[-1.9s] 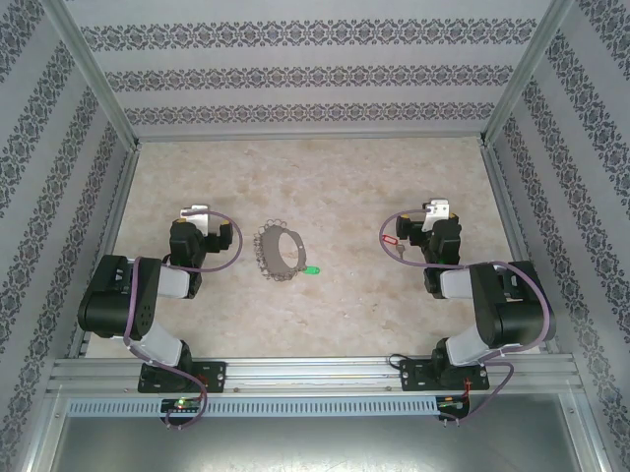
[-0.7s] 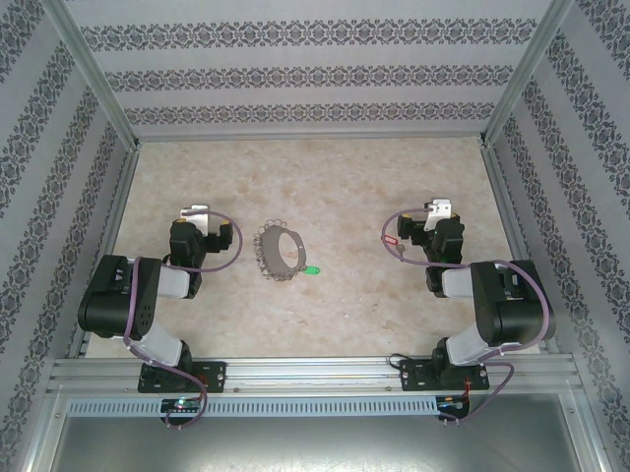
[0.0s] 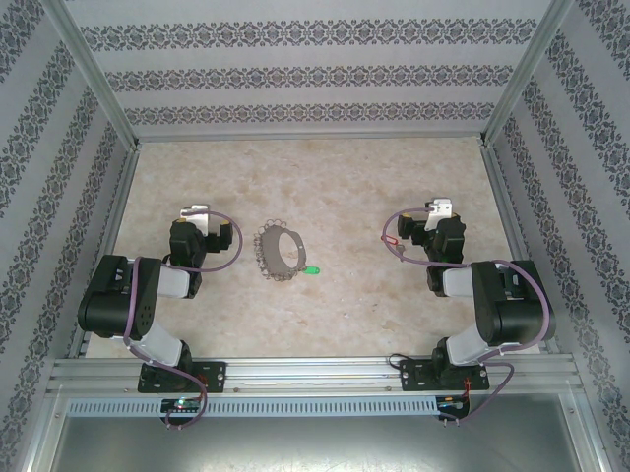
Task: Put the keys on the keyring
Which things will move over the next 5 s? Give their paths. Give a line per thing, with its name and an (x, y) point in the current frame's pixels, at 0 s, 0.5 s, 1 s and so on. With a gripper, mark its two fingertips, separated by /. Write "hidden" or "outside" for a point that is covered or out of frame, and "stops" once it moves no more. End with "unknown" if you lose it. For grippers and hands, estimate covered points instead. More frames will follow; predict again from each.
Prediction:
robot's left gripper: (191, 220)/(224, 221) (190, 219)/(223, 221) (187, 191)/(223, 195) (214, 201)/(242, 195) (262, 255)/(279, 260) (280, 259)/(295, 267) (290, 263)/(302, 272) (289, 267)/(297, 273) (291, 272)/(297, 277) (292, 274)/(297, 278) (298, 276)/(298, 276)
robot's right gripper: (407, 213)/(440, 213) (409, 213)/(442, 213) (392, 196)/(428, 193) (348, 217)/(378, 215) (341, 252)/(368, 256) (344, 252)/(371, 256) (358, 247)/(385, 255) stops

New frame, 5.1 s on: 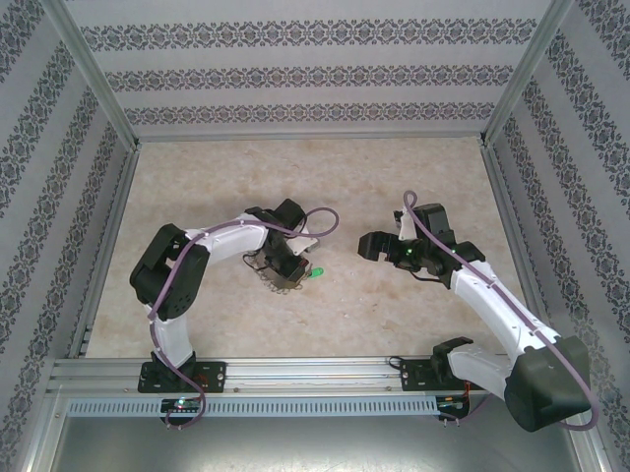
metal keyring plate with green tag: (283, 264) (295, 261) (328, 243) (317, 202) (325, 197) (337, 211) (326, 215) (328, 219) (311, 211) (321, 223) (334, 234)
robot's left gripper: (298, 279)/(298, 279) (306, 268)/(306, 268) (317, 214)/(317, 214) (319, 176)/(319, 176) (319, 172)/(319, 172) (319, 178)/(319, 178) (318, 181)/(318, 181) (318, 185)/(318, 185) (315, 190)/(315, 190) (312, 192)/(312, 194) (295, 178)/(302, 191)
robot's right gripper: (360, 247)/(387, 256) (361, 243)/(386, 250) (348, 199)/(365, 198) (341, 173)/(351, 166) (337, 176)/(342, 169) (332, 184)/(336, 176) (326, 188)/(328, 180) (321, 189)/(322, 186) (319, 192)/(319, 192) (319, 194)/(319, 194) (330, 199)/(330, 199)

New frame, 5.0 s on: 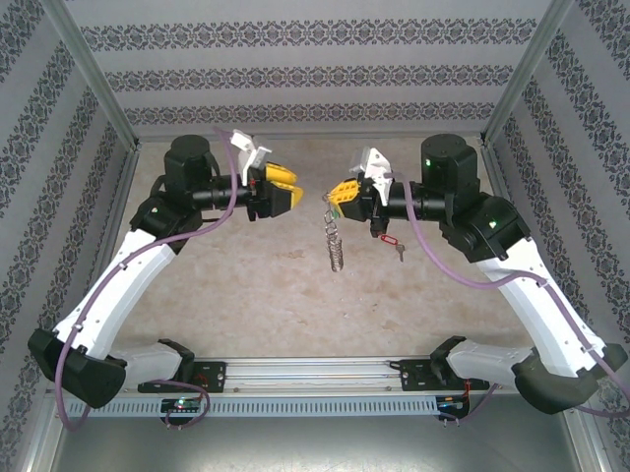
metal keyring plate with green tag: (334, 234) (321, 216) (320, 212) (319, 207) (319, 202) (313, 198) (324, 193) (325, 196) (325, 200) (325, 206) (324, 217)
robot's left gripper: (296, 179)/(302, 192) (286, 164)/(296, 180) (285, 161)/(295, 178) (296, 153)/(298, 165) (304, 152)/(304, 165) (313, 156)/(313, 166) (312, 154)/(311, 162) (322, 150)/(321, 158) (324, 156)/(324, 156) (320, 170)/(320, 170) (330, 191)/(330, 191)
robot's right gripper: (330, 199)/(330, 199) (329, 196)/(329, 196) (329, 192)/(329, 192) (323, 175)/(323, 175) (322, 168)/(322, 168) (323, 167)/(323, 167) (328, 157)/(328, 157) (326, 159)/(326, 159) (327, 159)/(327, 159) (343, 174)/(350, 159) (335, 193)/(341, 179)

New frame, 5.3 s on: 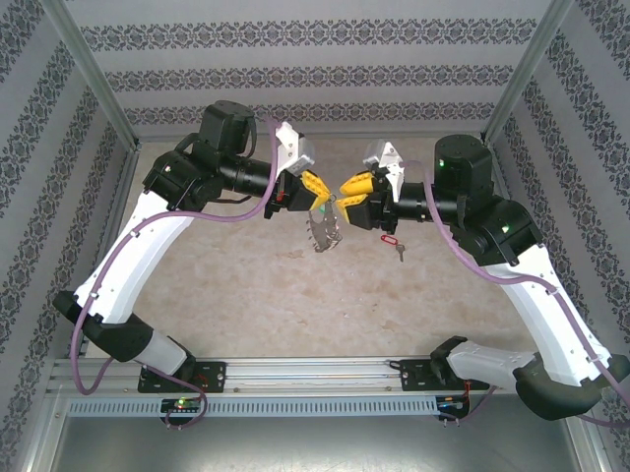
metal keyring plate with green tag: (324, 223) (325, 229) (326, 233) (328, 231) (330, 215) (330, 198) (330, 190) (331, 196) (327, 201) (321, 211) (326, 224)
robot's left gripper: (328, 197)/(328, 197) (330, 202)/(330, 202) (331, 202)/(331, 202) (329, 193)/(329, 208) (325, 169)/(325, 181) (321, 151)/(321, 160) (325, 153)/(324, 160) (327, 155)/(327, 155) (324, 168)/(324, 168) (327, 198)/(327, 198) (327, 205)/(327, 205)
robot's right gripper: (337, 204)/(341, 192) (333, 205)/(338, 194) (333, 207)/(334, 204) (334, 206)/(334, 206) (335, 173)/(335, 172) (340, 165)/(340, 164) (335, 158)/(335, 158) (333, 155)/(333, 155) (346, 169)/(356, 152) (338, 203)/(345, 183) (339, 215)/(343, 200)

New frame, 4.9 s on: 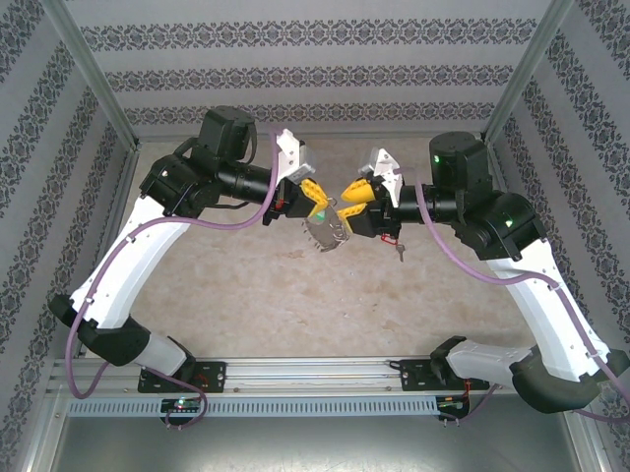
metal keyring plate with green tag: (326, 224) (327, 225) (328, 225) (329, 225) (339, 221) (336, 213) (335, 209) (337, 209) (339, 210) stops
robot's left gripper: (326, 203)/(326, 204) (329, 210)/(329, 210) (330, 210)/(330, 210) (330, 200)/(330, 206) (336, 172)/(336, 181) (336, 170)/(336, 180) (336, 169)/(336, 177) (338, 172)/(337, 178) (341, 172)/(341, 174) stops
robot's right gripper: (338, 214)/(343, 199) (336, 214)/(339, 203) (335, 210)/(335, 210) (342, 198)/(342, 198) (342, 190)/(342, 190) (345, 179)/(345, 178) (345, 177)/(345, 177) (344, 177)/(344, 176) stops

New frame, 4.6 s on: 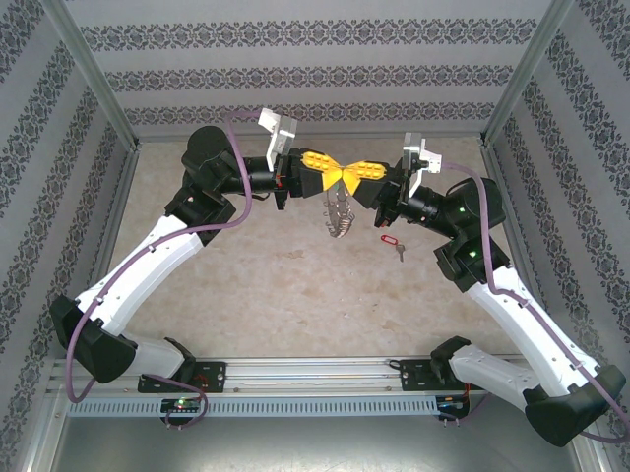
metal keyring plate with green tag: (340, 206) (342, 207) (336, 212) (328, 217) (325, 234) (329, 244) (331, 239) (333, 245) (330, 242) stops
robot's left gripper: (341, 171)/(341, 173) (341, 171)/(341, 171) (339, 176)/(339, 176) (328, 191)/(328, 191) (324, 205)/(324, 205) (332, 218)/(332, 218) (336, 216)/(336, 216) (332, 221)/(332, 221) (332, 218)/(332, 218) (332, 217)/(332, 217) (331, 212)/(331, 213)
robot's right gripper: (343, 172)/(344, 172) (344, 171)/(344, 171) (347, 176)/(357, 163) (393, 155)/(417, 171) (391, 193)/(423, 210) (386, 220)/(415, 228) (391, 234)/(412, 241) (388, 240)/(405, 246) (390, 241)/(401, 244) (391, 241)/(403, 245) (387, 237)/(402, 237)

